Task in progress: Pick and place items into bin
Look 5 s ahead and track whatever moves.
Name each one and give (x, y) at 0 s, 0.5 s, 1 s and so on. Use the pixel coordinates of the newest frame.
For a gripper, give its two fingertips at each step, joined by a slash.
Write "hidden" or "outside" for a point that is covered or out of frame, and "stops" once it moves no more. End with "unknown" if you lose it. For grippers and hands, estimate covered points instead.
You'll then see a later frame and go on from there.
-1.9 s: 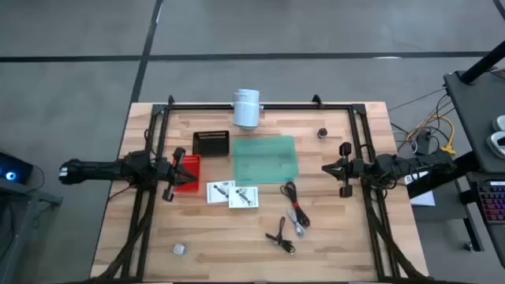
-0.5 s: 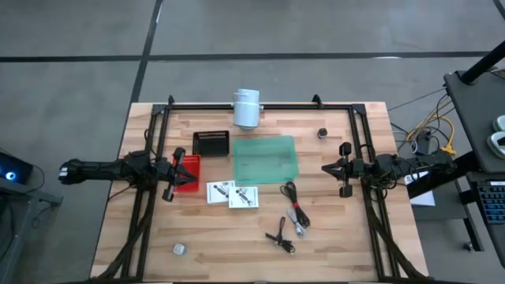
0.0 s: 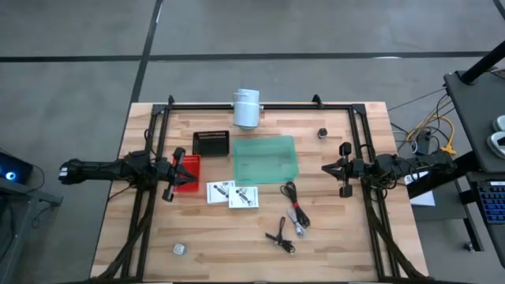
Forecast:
robot's left gripper: (199, 181)/(199, 181) (199, 181)/(199, 181) (199, 181)/(199, 181) (199, 181)/(199, 181) (199, 181)/(199, 181) (199, 181)/(199, 181) (199, 181)/(199, 181) (199, 181)/(199, 181) (199, 180)/(198, 180) (198, 170)/(198, 171) (197, 157)/(196, 167)
robot's right gripper: (321, 168)/(321, 168) (321, 168)/(321, 168) (321, 168)/(321, 168) (321, 168)/(321, 168) (321, 168)/(321, 168) (321, 168)/(321, 168) (321, 168)/(321, 168) (321, 168)/(321, 168) (321, 168)/(321, 168) (326, 163)/(326, 162) (327, 159)/(329, 151)

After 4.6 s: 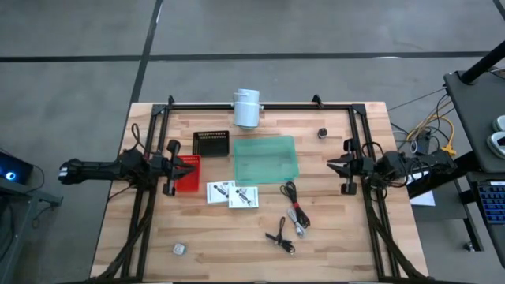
robot's left gripper: (198, 169)/(198, 170) (196, 156)/(195, 165) (204, 156)/(204, 166) (209, 157)/(210, 166) stops
robot's right gripper: (326, 164)/(326, 162) (328, 159)/(329, 150) (325, 146)/(328, 139) (322, 141)/(328, 132) (317, 128)/(330, 122) (317, 125)/(330, 120) (319, 123)/(332, 119) (318, 128)/(331, 124) (317, 132)/(330, 128) stops

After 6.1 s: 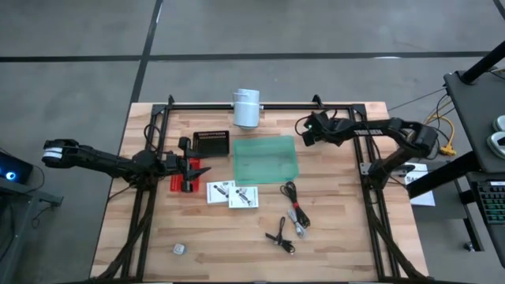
small black adapter: hidden (300, 125) (275, 144) (267, 151) (268, 155) (268, 154) (268, 154) (268, 153) (268, 152) (268, 149) (264, 142)
robot's left gripper: (210, 157)/(211, 167) (210, 157)/(210, 166) (217, 163)/(218, 172) (238, 161)/(239, 168) (257, 155)/(259, 162) (262, 151)/(264, 158) (262, 148)/(265, 158) (269, 147)/(272, 158) (270, 147)/(273, 155) (268, 141)/(271, 147) (261, 137)/(264, 142)
robot's right gripper: (317, 132)/(323, 130) (294, 122)/(299, 119) (273, 143)/(275, 139) (265, 151)/(266, 145) (266, 155)/(266, 149) (268, 154)/(267, 148) (268, 154)/(267, 148) (267, 153)/(267, 147) (267, 153)/(267, 146) (267, 154)/(267, 145) (271, 158)/(271, 148)

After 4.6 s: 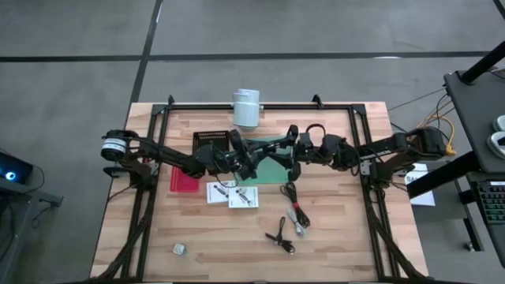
small black adapter: (268, 148) (261, 140) (243, 132) (231, 132) hidden hidden hidden hidden hidden hidden (185, 172)
robot's left gripper: (268, 141)/(270, 147) (259, 136)/(261, 142) (237, 127)/(240, 133) (220, 132)/(224, 138) (204, 150)/(209, 156) (184, 164)/(190, 168) (182, 169)/(188, 172) (181, 167)/(190, 173) (220, 179)/(223, 187) (204, 217)/(212, 220) (182, 235)/(192, 239)
robot's right gripper: (267, 154)/(267, 145) (272, 159)/(272, 148) (273, 166)/(273, 155) (276, 170)/(276, 160) stops

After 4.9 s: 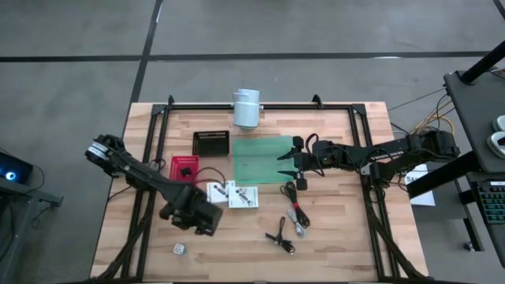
robot's left gripper: (185, 231)/(195, 235) (176, 252)/(187, 254) (172, 250)/(184, 254) (170, 247)/(184, 252) (172, 249)/(186, 253) (172, 247)/(182, 252) (178, 247)/(184, 252) (204, 219)/(208, 225) (194, 180)/(200, 185) (182, 180)/(188, 184) (180, 179)/(188, 185)

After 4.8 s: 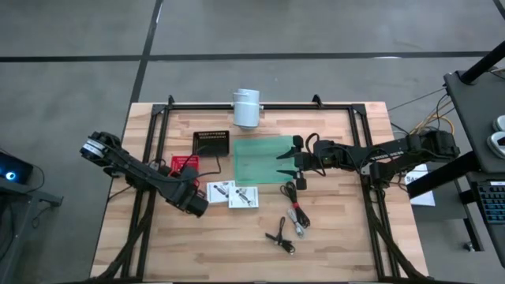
robot's left gripper: (180, 180)/(187, 184) (180, 179)/(189, 185) (203, 179)/(210, 186) (245, 179)/(248, 189) (247, 184)/(249, 194) (243, 183)/(245, 193) (242, 185)/(244, 194) (242, 182)/(244, 192) (244, 183)/(245, 193) (244, 189)/(245, 193) (244, 191)/(244, 191)

